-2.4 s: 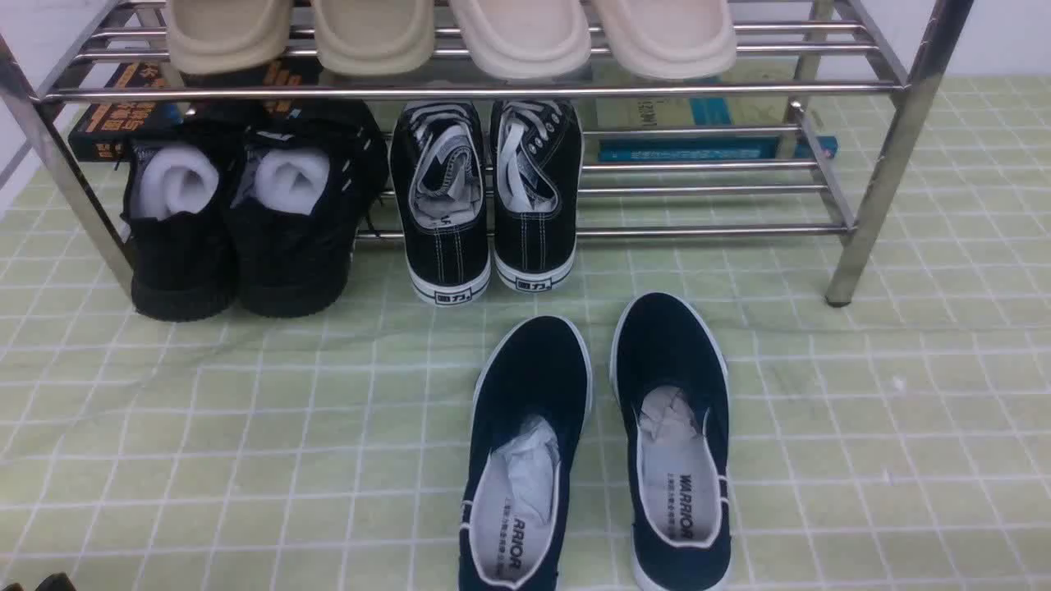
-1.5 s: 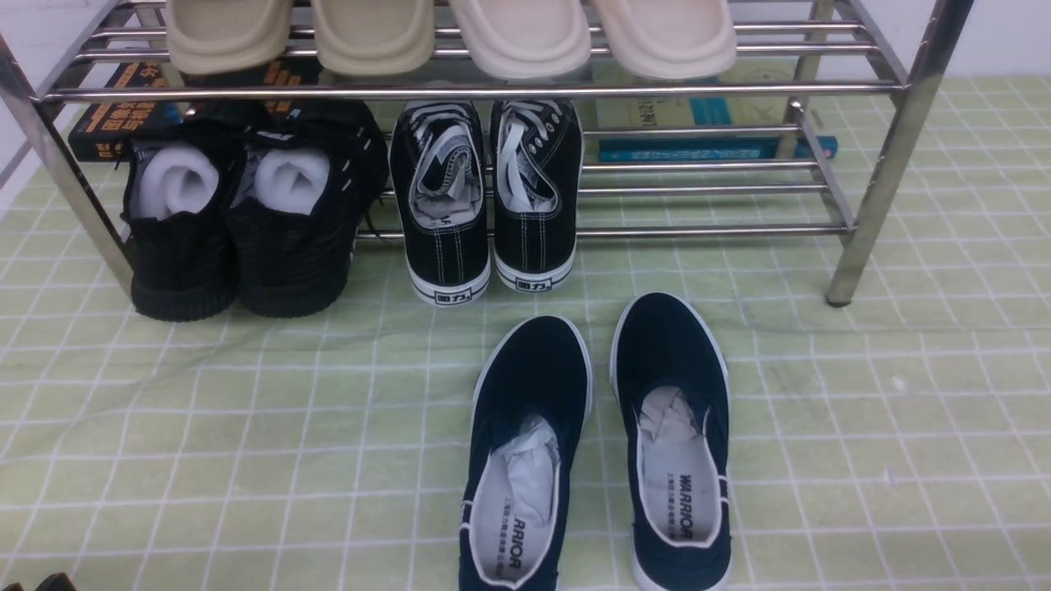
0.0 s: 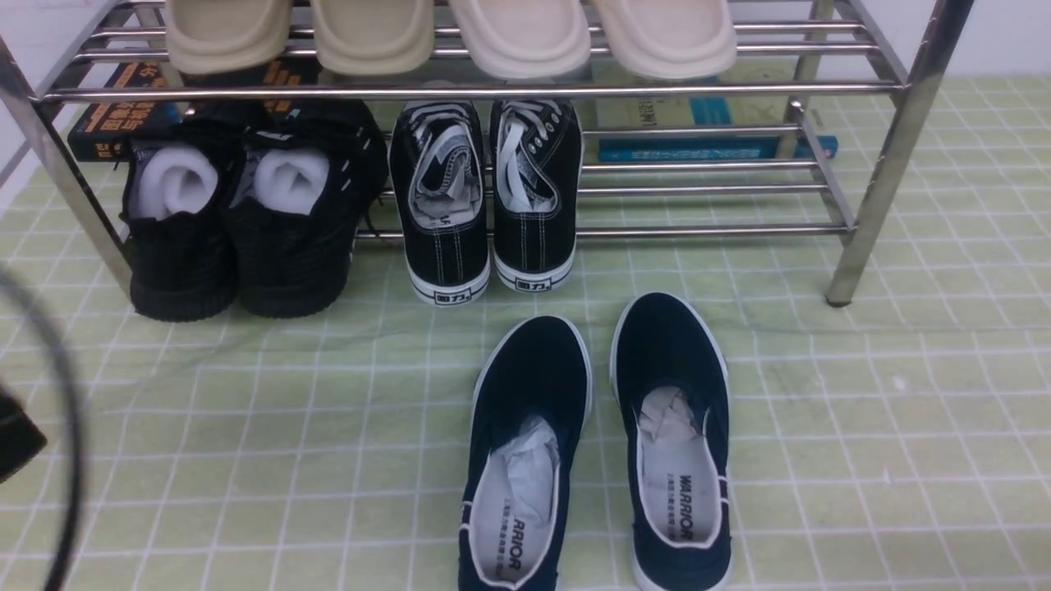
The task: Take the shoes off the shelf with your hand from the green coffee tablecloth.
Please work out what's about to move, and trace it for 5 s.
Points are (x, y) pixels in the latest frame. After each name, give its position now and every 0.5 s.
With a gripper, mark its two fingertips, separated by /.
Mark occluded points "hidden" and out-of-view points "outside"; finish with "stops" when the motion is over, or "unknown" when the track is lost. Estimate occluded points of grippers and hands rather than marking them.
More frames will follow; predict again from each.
black knit sneaker: (186, 212) (186, 212) (186, 212) (186, 212) (162, 212) (100, 222) (90, 340) (158, 488) (168, 474) (171, 460) (186, 463)
robot's left gripper: (17, 436)/(19, 434) (20, 254)/(30, 251) (61, 191)/(116, 178) (113, 211)/(163, 202) (142, 220)/(145, 220) outside outside (59, 513)/(61, 512) (81, 518)/(84, 516) (72, 528)/(75, 525) (97, 492)/(102, 488)

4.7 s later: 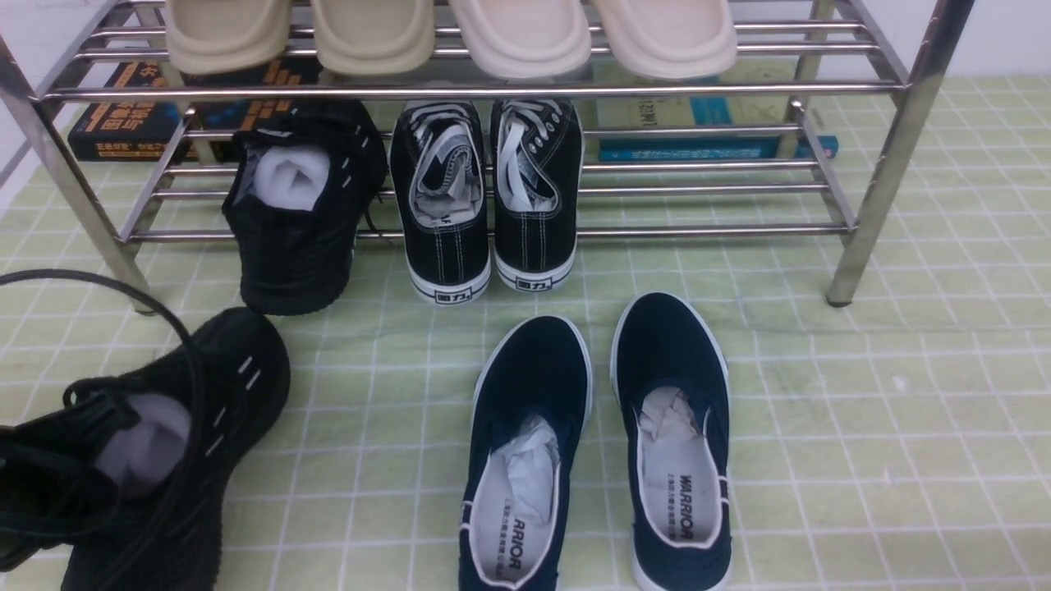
black knit sneaker: (171, 455) (190, 466) stops
black knit sneaker: (302, 205) (302, 205) (302, 205) (302, 205) (302, 205) (299, 210) (275, 237) (230, 287) (269, 373) (325, 458) (335, 476)
robot's left gripper: (77, 498)/(80, 495) (107, 503)/(117, 494) (41, 445)/(101, 404) (73, 241)/(144, 216) (178, 205)/(245, 183) (227, 217)/(254, 208) (213, 214)/(214, 213) (165, 251)/(167, 251) (273, 404)/(275, 403) (288, 445)/(291, 444) (267, 475)/(313, 458)

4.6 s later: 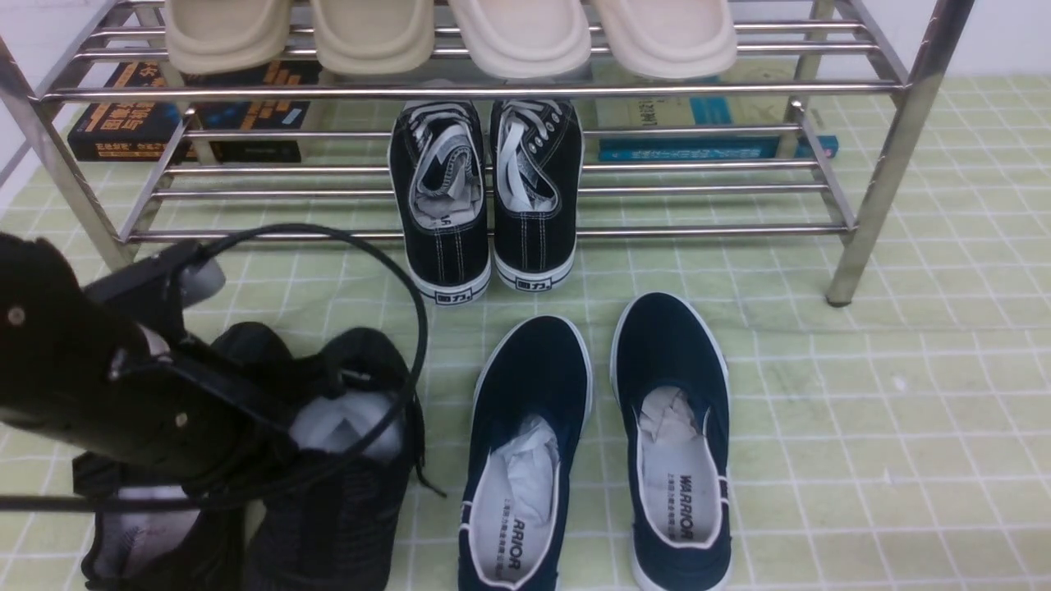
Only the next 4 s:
robot's left gripper: (287, 461)/(291, 459) (256, 446)/(313, 425) (31, 384)/(31, 384) (72, 460)/(73, 460) (125, 559)/(128, 559) (57, 565)/(63, 564) outside stops

